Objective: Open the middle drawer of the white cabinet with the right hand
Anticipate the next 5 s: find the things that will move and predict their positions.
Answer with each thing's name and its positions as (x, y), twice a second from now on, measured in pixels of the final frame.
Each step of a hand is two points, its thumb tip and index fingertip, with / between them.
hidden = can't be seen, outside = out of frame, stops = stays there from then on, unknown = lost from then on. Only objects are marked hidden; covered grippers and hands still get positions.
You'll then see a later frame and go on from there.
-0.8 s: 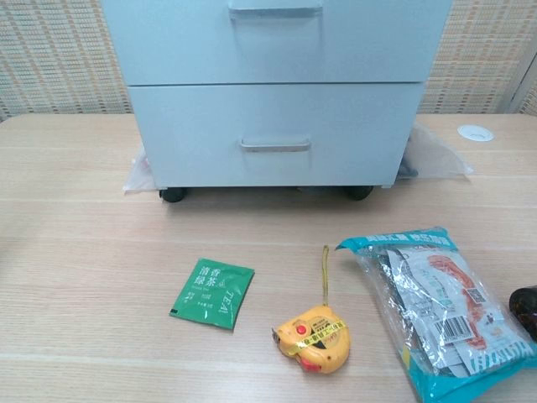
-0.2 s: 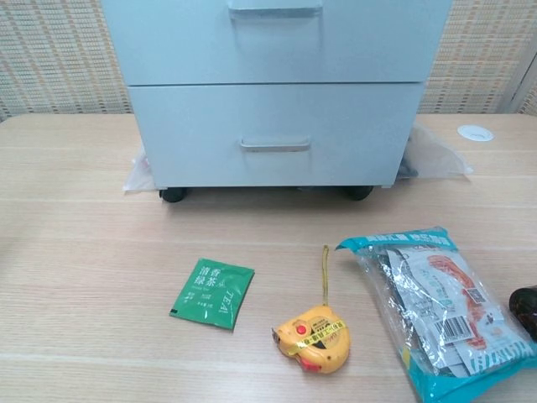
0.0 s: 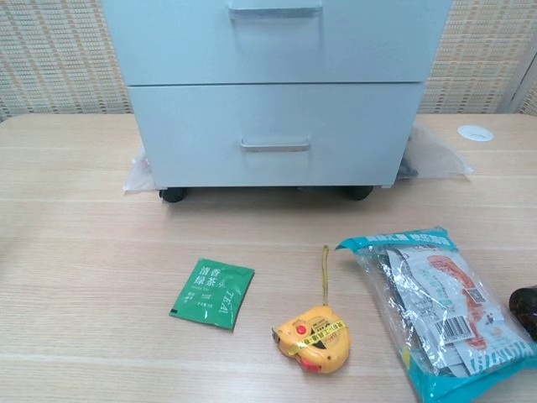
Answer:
white cabinet drawer with handle: (275, 134) (275, 134) (275, 134) (275, 134) (275, 134) (275, 137) (276, 144) (276, 151) (276, 158) (275, 163) (272, 172)
silver five-fingered robot hand: outside (526, 144)/(464, 91) (426, 153)/(372, 117) (365, 162)/(317, 136) (343, 167)/(300, 142) (340, 174)/(297, 148) (340, 187)/(295, 161) (338, 201)/(290, 175) (336, 214)/(284, 187) (336, 225)/(280, 197) (340, 244)/(277, 214)

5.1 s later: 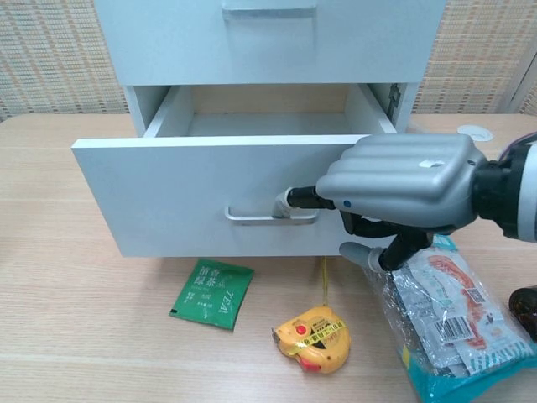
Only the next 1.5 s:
silver five-fingered robot hand: (341, 248)/(277, 217) (336, 253)/(256, 222) (387, 163)/(299, 114) outside

